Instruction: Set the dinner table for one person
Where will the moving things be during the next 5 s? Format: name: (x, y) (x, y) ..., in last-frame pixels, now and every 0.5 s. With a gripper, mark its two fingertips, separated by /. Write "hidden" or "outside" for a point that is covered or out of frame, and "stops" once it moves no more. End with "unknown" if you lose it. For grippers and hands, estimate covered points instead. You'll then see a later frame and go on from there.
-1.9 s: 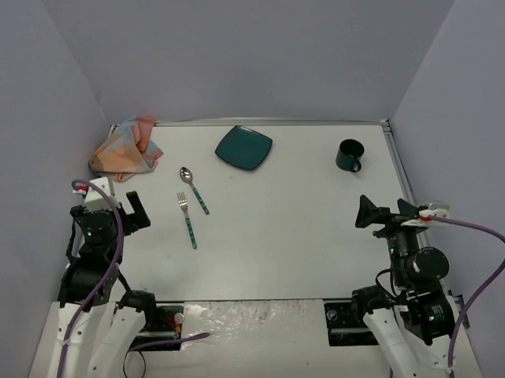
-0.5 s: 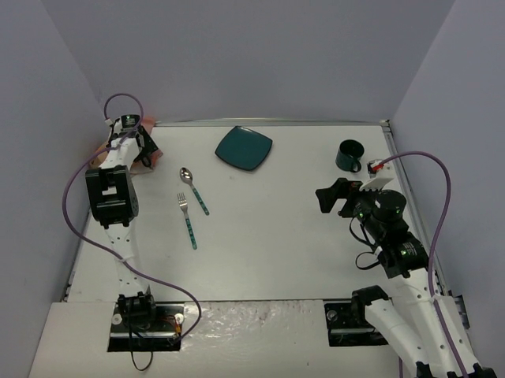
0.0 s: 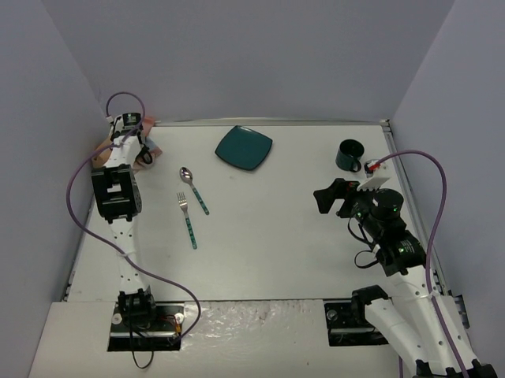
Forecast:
checkered orange and blue cloth: (128, 148) (136, 126) (237, 144) (296, 198) (276, 226) (267, 232) stops
robot's left gripper: (136, 157)/(136, 157) (126, 123)/(126, 123) (225, 120)/(225, 120) (296, 191)/(296, 191) (258, 213)/(265, 215) (238, 204)/(261, 214) (277, 214)/(293, 228) (277, 215)/(290, 227) (278, 215)/(289, 225) (283, 220)/(283, 220) (276, 203)/(276, 203)
robot's right gripper: (316, 192)/(341, 192) (317, 187)/(343, 186) (326, 177)/(353, 178) (337, 184)/(365, 188) (336, 188)/(364, 192) (321, 209)/(347, 215) (332, 212)/(356, 226) (334, 213)/(358, 229) (335, 215)/(357, 231) (333, 218)/(355, 234) (315, 229)/(336, 241)

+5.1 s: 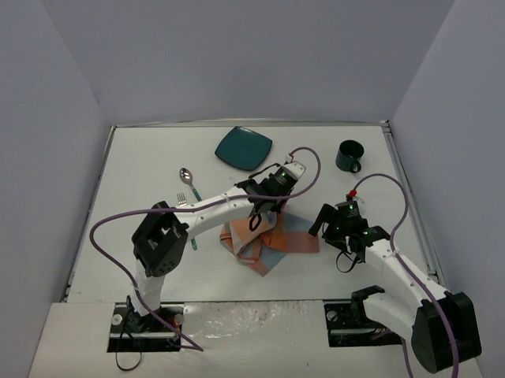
checkered orange and blue cloth: (267, 234) (265, 231) (268, 222) (276, 210) (282, 212) (285, 234) (289, 242) (290, 229) (290, 228) (290, 228) (304, 227)
robot's left gripper: (275, 200)/(275, 200) (267, 190)/(267, 190) (255, 187)/(255, 187) (232, 166)/(232, 166) (201, 174)/(201, 174) (208, 199)/(208, 199) (219, 202)/(219, 202) (226, 185)/(226, 185) (209, 184)/(228, 182) (227, 194)/(250, 194) (248, 209)/(269, 208)
robot's right gripper: (311, 230)/(333, 241) (298, 237)/(320, 244) (301, 239)/(311, 242) (327, 195)/(327, 195) (373, 186)/(373, 186) (377, 204)/(377, 204) (352, 197)/(352, 197) (352, 174)/(358, 178) (338, 167)/(356, 175) (315, 202)/(335, 213) (334, 195)/(350, 212)

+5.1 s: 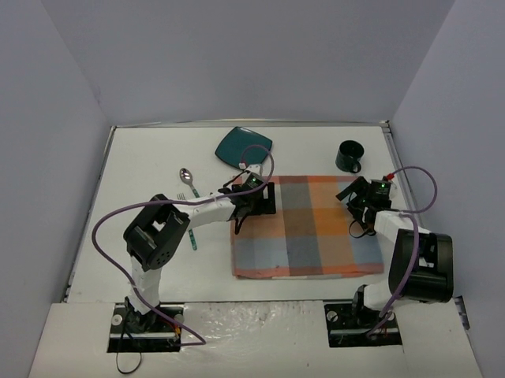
checkered orange and blue cloth: (306, 227) (320, 232) (328, 234) stops
robot's left gripper: (252, 210)/(274, 209) (270, 216)/(291, 215) (271, 216)/(292, 213) (267, 206)/(292, 206) (213, 175)/(235, 167) (212, 182)/(228, 170) (221, 168)/(233, 155) (224, 159)/(233, 146) (225, 156)/(232, 144) (227, 154)/(229, 150) (227, 156)/(227, 156)
robot's right gripper: (339, 196)/(354, 214) (361, 206)/(376, 226) (363, 202)/(379, 221) (369, 183)/(387, 203) (354, 163)/(375, 177) (337, 163)/(357, 170) (332, 168)/(352, 174) stops

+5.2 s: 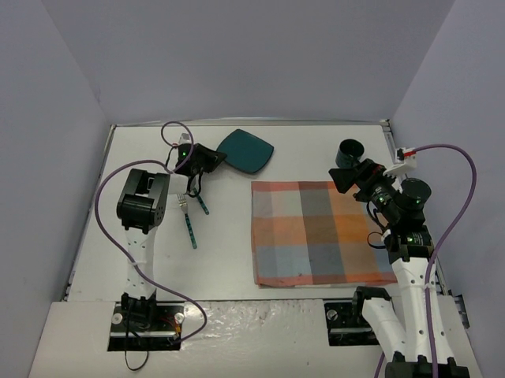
dark teal square plate: (245, 151) (263, 160) (308, 192) (327, 222) (329, 228) stops
robot's left gripper: (227, 154)/(227, 154) (234, 156)/(235, 156) (285, 186)/(285, 186) (305, 210)/(305, 210) (312, 211)/(312, 211) (312, 216)/(312, 216) (313, 217)/(313, 217) (309, 218)/(316, 215) (296, 213)/(313, 210) (250, 183)/(276, 185) (180, 183)/(208, 184)
robot's right gripper: (331, 170)/(351, 175) (331, 170)/(351, 175) (334, 166)/(354, 168) (335, 169)/(355, 172) (334, 171)/(355, 173) (334, 172)/(355, 174) (332, 175)/(353, 177) (332, 176)/(354, 178) (334, 177)/(357, 179) (346, 174)/(373, 180) (346, 152)/(371, 159)

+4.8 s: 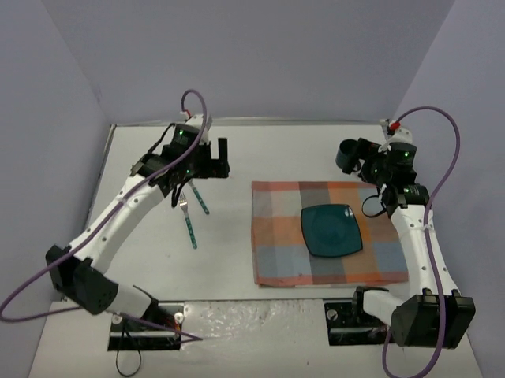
dark green mug: (350, 155) (350, 155) (349, 155) (349, 155) (348, 152) (364, 165) (372, 180) (375, 189) (375, 191) (375, 191) hidden
robot's left gripper: (202, 169)/(230, 171) (170, 194)/(197, 195) (167, 193)/(195, 194) (165, 193)/(193, 194) (166, 194)/(193, 194) (166, 194)/(193, 194) (165, 193)/(193, 194) (165, 192)/(193, 193) (165, 192)/(193, 193) (164, 195)/(192, 195) (170, 211)/(195, 208)
robot's right gripper: (345, 162)/(372, 169) (339, 146)/(360, 149) (336, 142)/(348, 141) (332, 144)/(339, 144) (339, 144)/(339, 144) (354, 155)/(354, 155) (363, 180)/(363, 180) (364, 182)/(364, 182) (362, 185)/(370, 184) (360, 153)/(391, 154) (322, 168)/(349, 169)

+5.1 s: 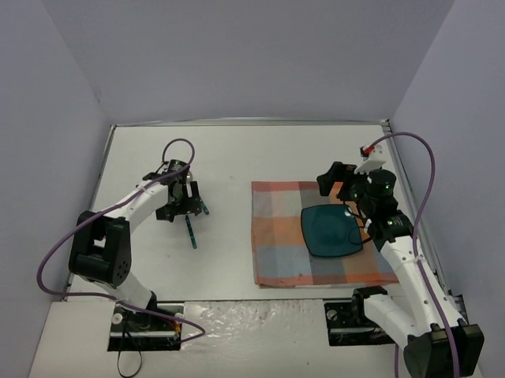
fork with green handle: (188, 220) (188, 220) (220, 221) (252, 224) (275, 232) (273, 237) stops
robot's left gripper: (171, 219)/(195, 214) (187, 221)/(190, 220) (221, 220)/(222, 220) (273, 225)/(274, 225) (275, 233)/(276, 233) (273, 239)/(274, 239) (272, 240)/(275, 240) (252, 225)/(277, 224) (192, 200)/(213, 194) (191, 194)/(199, 191) (202, 199)/(203, 199)
robot's right gripper: (320, 177)/(345, 178) (322, 182)/(347, 182) (320, 186)/(345, 186) (324, 192)/(350, 191) stops

